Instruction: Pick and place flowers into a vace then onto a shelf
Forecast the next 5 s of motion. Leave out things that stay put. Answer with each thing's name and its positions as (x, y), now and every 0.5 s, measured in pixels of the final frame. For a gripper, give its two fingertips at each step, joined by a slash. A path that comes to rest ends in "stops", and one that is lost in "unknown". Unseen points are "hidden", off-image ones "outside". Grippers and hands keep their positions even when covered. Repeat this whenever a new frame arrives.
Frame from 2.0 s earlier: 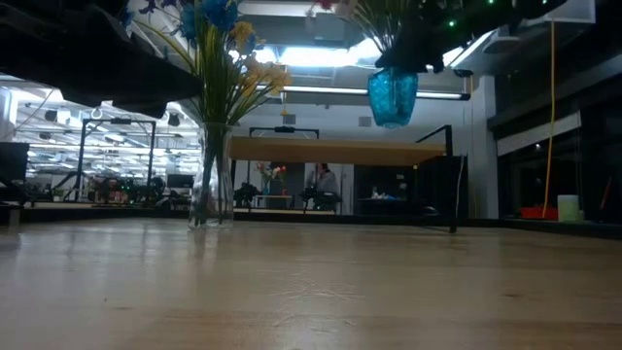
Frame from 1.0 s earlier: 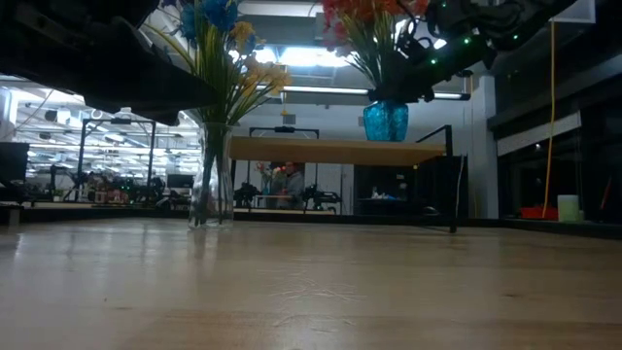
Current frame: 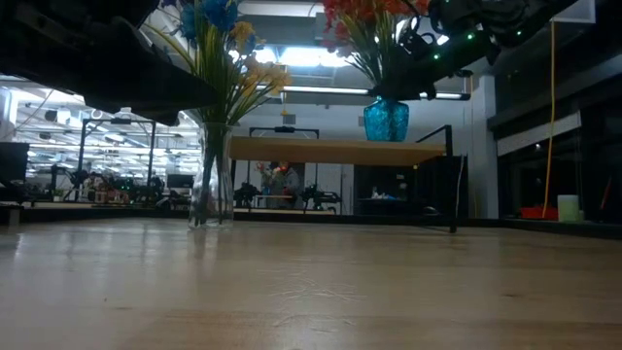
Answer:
robot's left gripper: (217, 96)/(217, 96) (217, 96)/(217, 96) (217, 96)/(217, 96) (217, 96)/(217, 96) (203, 73)/(202, 73) (178, 104)/(178, 103) (173, 141)/(176, 136) (175, 145)/(189, 145) (181, 151)/(196, 151) (197, 149)/(212, 150) (206, 153)/(222, 154)
robot's right gripper: (370, 90)/(380, 96) (378, 80)/(388, 87) (382, 80)/(390, 86) (403, 64)/(411, 72) (411, 52)/(411, 53) (404, 60)/(404, 61) (413, 83)/(413, 84) stops

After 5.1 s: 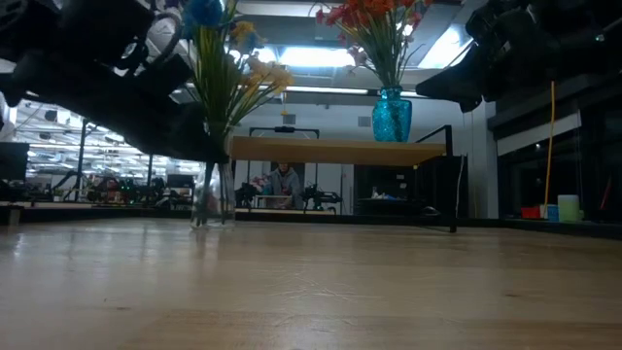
clear glass vase: (214, 176) (216, 176) (221, 176) (234, 157) (237, 112) (245, 76) (258, 79) (267, 100) (265, 101) stops
blue and yellow flower bouquet: (222, 89) (226, 88) (237, 87) (245, 68) (242, 35) (247, 14) (261, 21) (275, 41) (273, 43) (271, 44) (269, 47)
robot's left gripper: (210, 155)/(227, 158) (214, 152)/(232, 156) (224, 150)/(240, 153) (244, 142)/(254, 143) (245, 93)/(251, 88) (256, 55)/(259, 48) (271, 65)/(276, 59) (274, 84)/(280, 80) (268, 90)/(274, 87) stops

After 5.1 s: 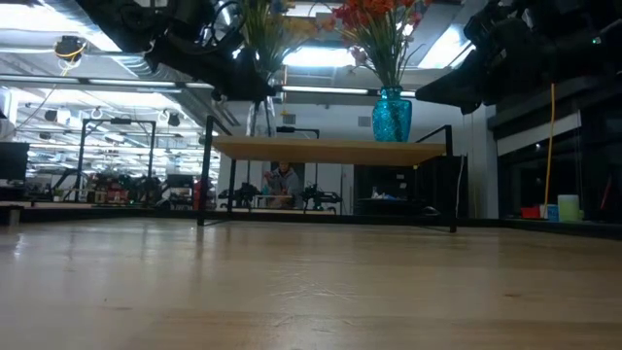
robot's left gripper: (267, 94)/(274, 91) (265, 90)/(272, 86) (258, 89)/(266, 85) (244, 84)/(251, 81) (222, 62)/(227, 58) (195, 71)/(195, 69) (168, 66)/(168, 65) (171, 78)/(171, 78) (174, 84)/(174, 84) (173, 85)/(173, 85) (173, 93)/(173, 93)

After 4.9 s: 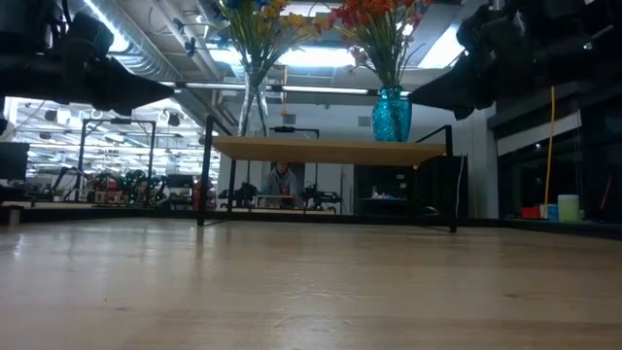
robot's right gripper: (407, 97)/(407, 97) (433, 53)/(432, 54) (467, 71)/(467, 71) (470, 80)/(469, 81) (470, 80)/(469, 81) (485, 68)/(484, 69) (503, 80)/(501, 81) (503, 86)/(501, 87) stops

